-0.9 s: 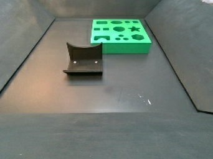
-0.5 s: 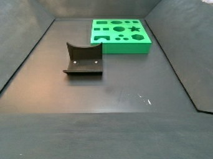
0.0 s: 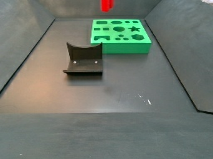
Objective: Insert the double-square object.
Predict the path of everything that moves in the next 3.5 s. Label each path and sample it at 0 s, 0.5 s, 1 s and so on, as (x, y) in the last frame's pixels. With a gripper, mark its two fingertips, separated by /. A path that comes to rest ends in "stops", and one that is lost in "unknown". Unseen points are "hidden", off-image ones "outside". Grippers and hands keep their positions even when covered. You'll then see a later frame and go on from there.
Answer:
red double-square peg: (107, 0) (103, 2) (102, 7) (102, 13) (101, 16) (100, 19) (100, 24) (100, 27)
robot gripper: outside outside (100, 8)/(98, 5) (100, 11)/(98, 9) (98, 15)/(98, 12) (97, 18)/(97, 16) (97, 23)/(97, 21) (97, 27)/(97, 24)

